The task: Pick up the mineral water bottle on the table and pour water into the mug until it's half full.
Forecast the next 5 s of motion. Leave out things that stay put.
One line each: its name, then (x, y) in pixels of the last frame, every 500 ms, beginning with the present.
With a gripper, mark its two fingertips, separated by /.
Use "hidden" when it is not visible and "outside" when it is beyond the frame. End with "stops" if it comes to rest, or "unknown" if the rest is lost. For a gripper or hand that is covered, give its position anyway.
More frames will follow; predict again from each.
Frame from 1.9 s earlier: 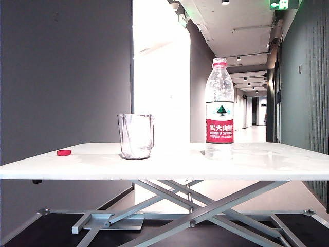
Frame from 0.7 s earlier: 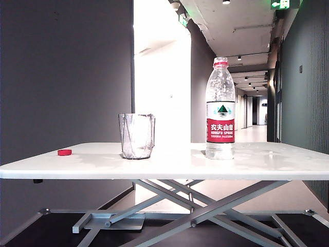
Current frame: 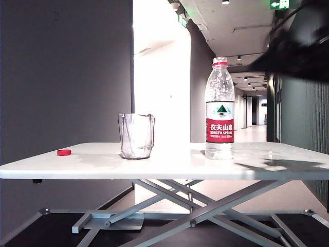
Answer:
clear water bottle with red label: (220, 110) (220, 110) (220, 110) (220, 110) (221, 110) (222, 110) (222, 110) (222, 110) (218, 101) (201, 97) (195, 96)
robot's right gripper: (248, 70)/(277, 75) (220, 96)/(244, 101) (210, 114)/(231, 118) (203, 118)/(224, 121) (203, 119)/(224, 121) (207, 119)/(221, 120) (209, 119)/(219, 120) (209, 119)/(219, 120) (206, 105)/(216, 105) (196, 118)/(206, 114) (196, 105)/(206, 98)

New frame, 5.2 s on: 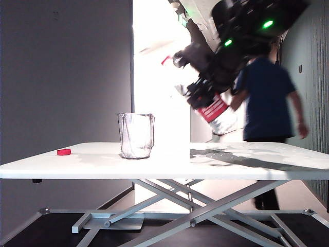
clear water bottle with red label: (195, 96) (191, 110) (196, 109) (196, 106) (195, 103) (194, 101) (193, 101) (191, 102) (192, 92) (212, 85) (220, 96)
robot's right gripper: (193, 107)/(202, 99) (191, 123)/(197, 113) (196, 122)/(198, 110) (199, 117)/(200, 105) (201, 112)/(200, 100) (197, 111)/(196, 99) (197, 110)/(195, 98) (194, 114)/(195, 102) (185, 101)/(195, 93) (204, 98)/(214, 99) (208, 104)/(217, 106)

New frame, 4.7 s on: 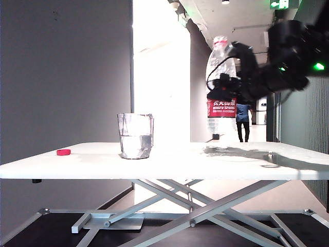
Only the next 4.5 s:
clear water bottle with red label: (221, 87) (219, 101) (219, 107) (219, 110) (222, 110) stops
robot's right gripper: (208, 96)/(218, 98) (207, 109)/(215, 111) (207, 119)/(215, 120) (200, 117)/(221, 120) (207, 108)/(227, 110) (253, 74)/(275, 78) (320, 27)/(321, 27) outside outside outside

